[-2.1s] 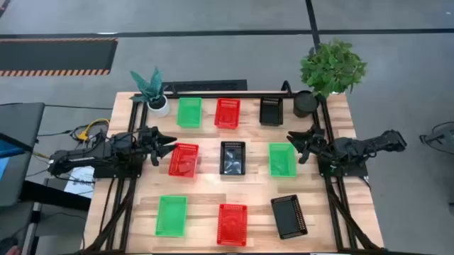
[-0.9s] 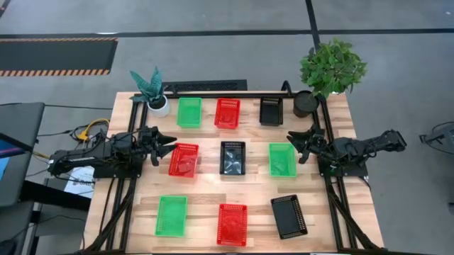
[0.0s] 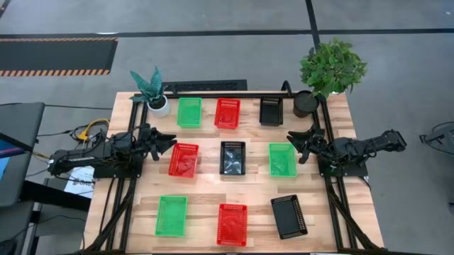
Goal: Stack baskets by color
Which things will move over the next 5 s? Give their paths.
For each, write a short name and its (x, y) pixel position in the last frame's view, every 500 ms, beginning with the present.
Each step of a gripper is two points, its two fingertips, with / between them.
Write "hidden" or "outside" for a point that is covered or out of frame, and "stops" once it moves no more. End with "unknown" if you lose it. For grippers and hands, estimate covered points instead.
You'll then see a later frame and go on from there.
black plastic basket: (289, 216) (289, 216) (289, 216) (289, 216) (289, 216) (289, 216) (288, 217) (284, 207) (261, 170) (233, 147) (235, 151)
robot's left gripper: (176, 136)/(176, 139) (174, 131)/(174, 130) (174, 132)/(174, 130) (174, 132)/(173, 130) (174, 132)/(174, 130) stops
robot's right gripper: (286, 136)/(288, 132) (289, 133)/(290, 129) (299, 123)/(298, 122) (294, 145)/(296, 142) (311, 193)/(318, 190) (302, 217)/(314, 214) (296, 212)/(304, 210) (295, 211)/(295, 211) (270, 152)/(270, 152) (238, 147)/(238, 147) (260, 139)/(260, 139)

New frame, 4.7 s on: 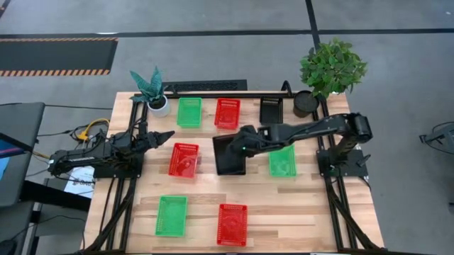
black plastic basket: (229, 154) (239, 150) (245, 148) (237, 155) (236, 159) stops
black plastic basket: (271, 111) (271, 111) (271, 111) (271, 111) (271, 111) (271, 111) (271, 111) (272, 111) (274, 111) (275, 110) (265, 96)
robot's right gripper: (239, 150)/(239, 150) (272, 139)/(272, 139) (247, 149)/(248, 149) (246, 159)/(247, 159) (246, 160)/(248, 160) (243, 149)/(249, 149) (262, 125)/(270, 124) (264, 127)/(269, 121) (267, 130)/(270, 124) (269, 122)/(270, 122) (252, 116)/(252, 116)

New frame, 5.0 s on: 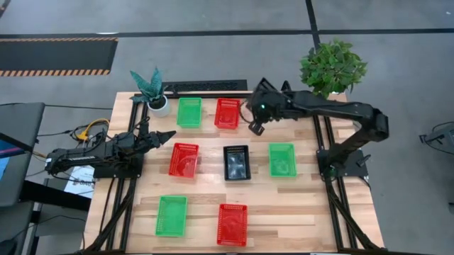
black plastic basket: (265, 96) (254, 123) (242, 150) (238, 156) (238, 156) (237, 157) stops
robot's right gripper: (252, 116)/(252, 116) (243, 158)/(243, 158) (239, 176)/(239, 175) (237, 175)/(237, 175) (237, 176)/(237, 175) (239, 176)/(239, 175) (239, 175)/(239, 173) (240, 176)/(240, 172) (239, 176)/(240, 168) (237, 178)/(237, 174) (238, 172)/(238, 172)

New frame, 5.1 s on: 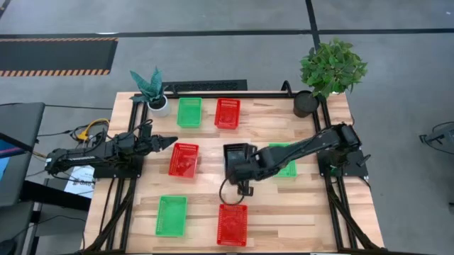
robot's left gripper: (178, 140)/(178, 140) (175, 145)/(171, 145) (179, 143)/(181, 144) (180, 139)/(183, 143) (177, 135)/(181, 138) (175, 130)/(180, 132) stops
robot's right gripper: (240, 168)/(240, 167) (256, 160)/(259, 154) (261, 153)/(265, 147) (232, 132)/(238, 123) (227, 134)/(230, 126) (229, 129)/(232, 121) (227, 129)/(229, 121) stops

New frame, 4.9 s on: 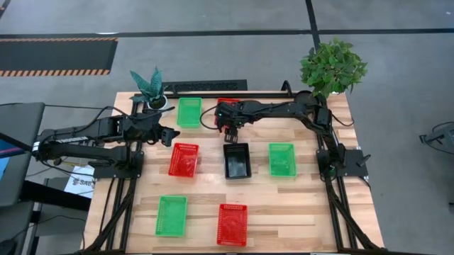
red plastic basket: (227, 113) (227, 113) (227, 113) (227, 113) (223, 104) (209, 119) (193, 137) (188, 148) (189, 151) stops
red plastic basket: (184, 160) (184, 160) (184, 160) (184, 160) (184, 160) (184, 160) (184, 160) (185, 160) (187, 158) (189, 155) (191, 153)
robot's left gripper: (174, 130)/(179, 132) (174, 130)/(179, 133) (174, 129)/(179, 132) (174, 130)/(179, 132) (174, 130)/(179, 133) (176, 131)/(181, 133) (173, 128)/(174, 130) (169, 127)/(171, 129) stops
robot's right gripper: (227, 131)/(229, 122) (230, 133)/(231, 123) (230, 135)/(231, 125) (230, 130)/(231, 127) (227, 119)/(227, 119) (213, 132)/(213, 132) (193, 157)/(193, 157) (191, 169)/(192, 168) (189, 170)/(190, 169) (191, 167)/(191, 166) (196, 168)/(196, 167)

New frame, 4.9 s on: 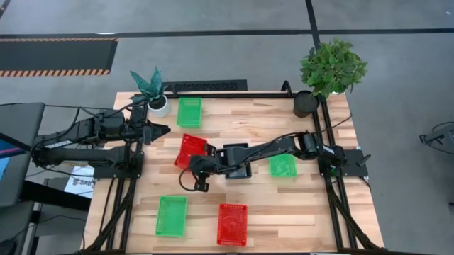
robot's left gripper: (168, 127)/(170, 129) (168, 126)/(170, 128) (167, 128)/(172, 130) (176, 139)/(181, 142) (176, 133)/(181, 137) (179, 126)/(184, 131) (179, 125)/(181, 132) (179, 123)/(182, 129) (179, 120)/(183, 125) (171, 120)/(175, 123) (160, 122)/(164, 124)
robot's right gripper: (194, 169)/(195, 168) (200, 165)/(200, 161) (199, 160)/(201, 150) (243, 139)/(249, 131) (265, 154)/(272, 149) (262, 158)/(269, 155) (261, 158)/(269, 154) (257, 148)/(265, 146) (233, 116)/(238, 115) (197, 113)/(200, 111) (180, 119)/(185, 112)

